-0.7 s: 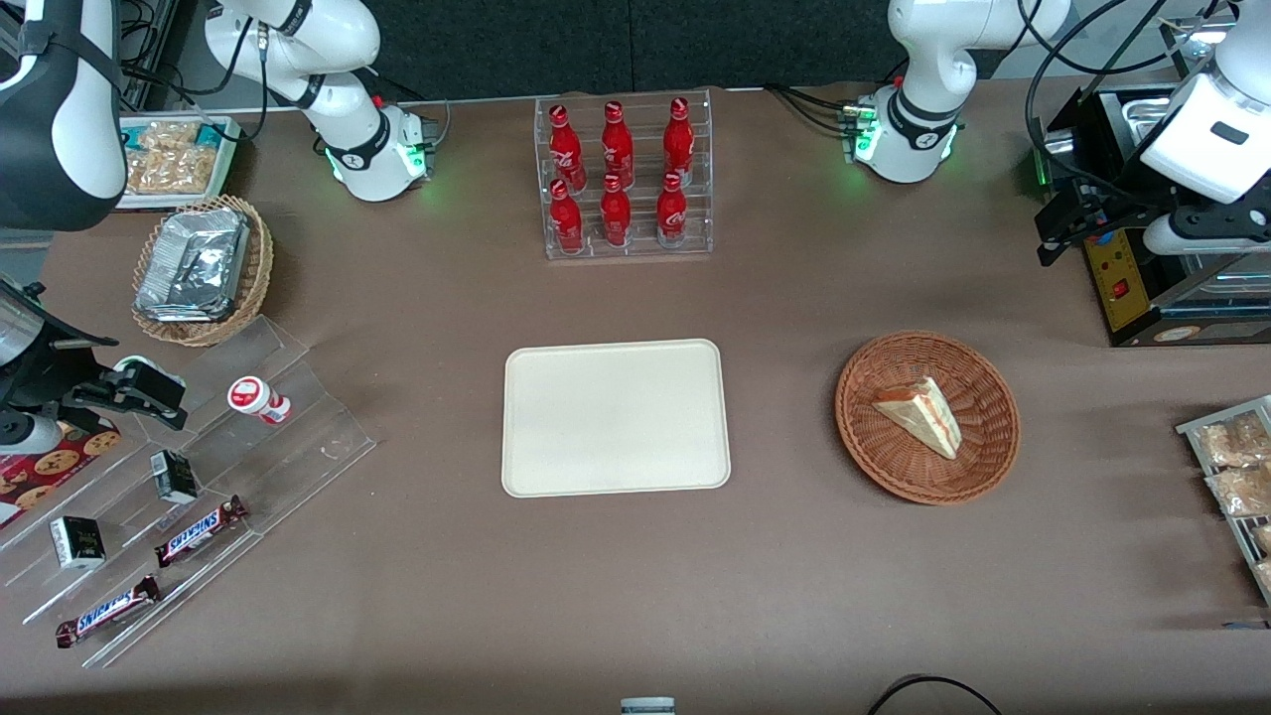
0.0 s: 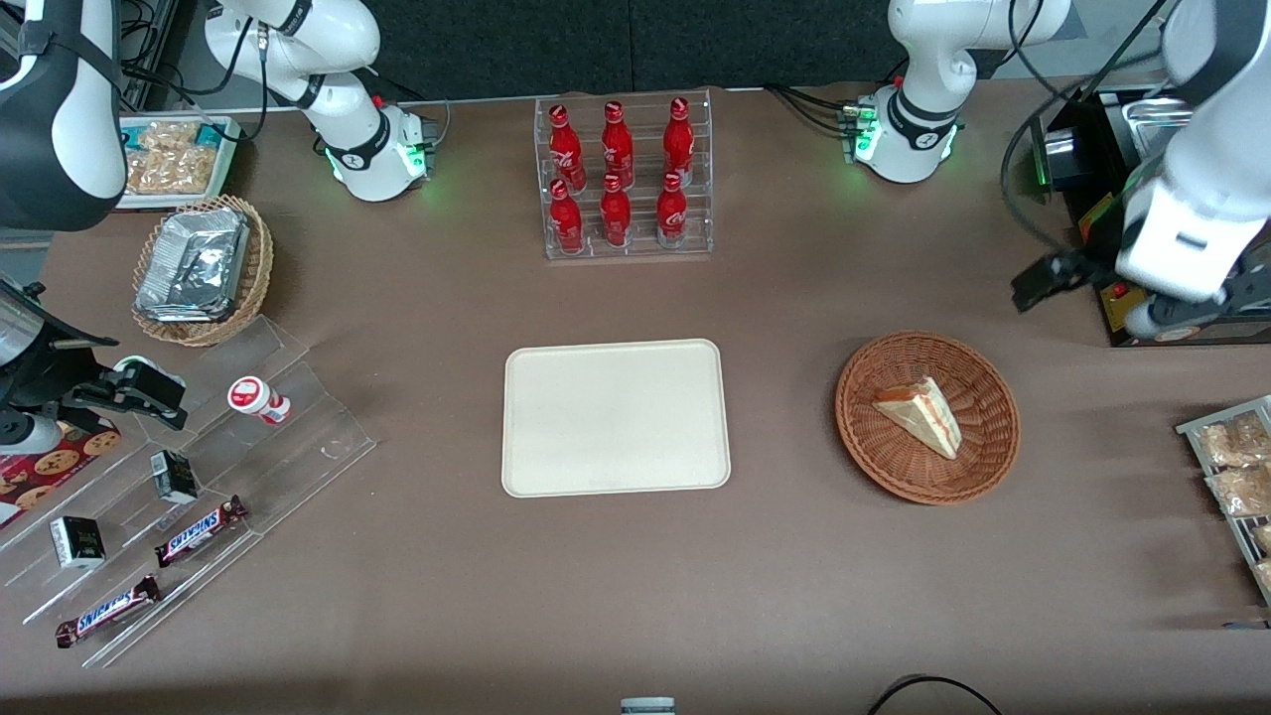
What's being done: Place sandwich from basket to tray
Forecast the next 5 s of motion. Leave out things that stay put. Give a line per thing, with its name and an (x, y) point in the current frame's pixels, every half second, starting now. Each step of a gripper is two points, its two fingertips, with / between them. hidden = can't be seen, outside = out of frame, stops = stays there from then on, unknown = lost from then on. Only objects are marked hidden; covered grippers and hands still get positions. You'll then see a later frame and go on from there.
triangular sandwich: (921, 415) (921, 415) (921, 415) (921, 415) (921, 417) (915, 422) (866, 422) (742, 419) (627, 416) (625, 420) (623, 425)
gripper: (1021, 303)/(1094, 283) (971, 386)/(1019, 343) (937, 401)/(975, 359) (919, 417)/(950, 377) (900, 427)/(928, 390) (907, 422)/(919, 408) (852, 397)/(863, 390) (689, 368)/(703, 365) (620, 386)/(632, 385) (618, 406)/(629, 405) (607, 413)/(634, 412)

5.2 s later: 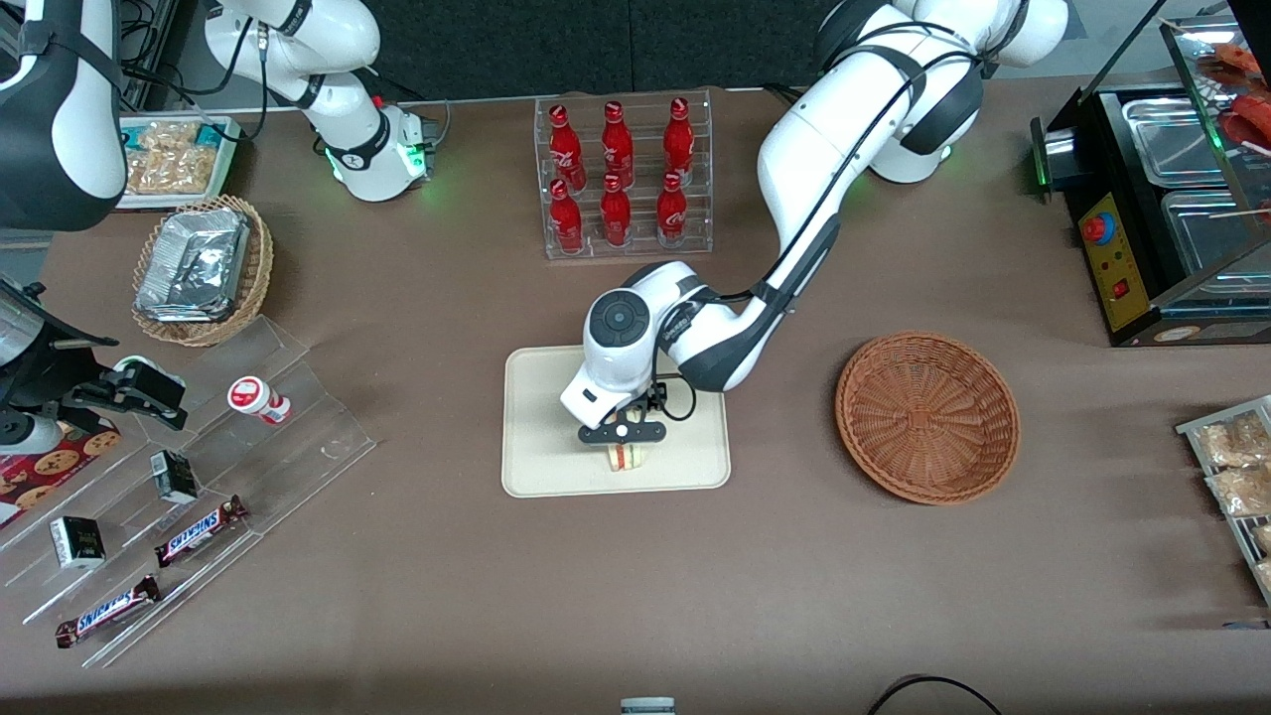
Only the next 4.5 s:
gripper: (599, 415)/(640, 413) (637, 428)/(697, 418) (802, 419)/(866, 414) (937, 360)/(1004, 359) (1003, 277)/(1084, 275) (1029, 252)/(1116, 251) (1025, 257)/(1111, 255) (1041, 263)/(1127, 260) (1046, 260)/(1135, 264) (1055, 243)/(1144, 245)

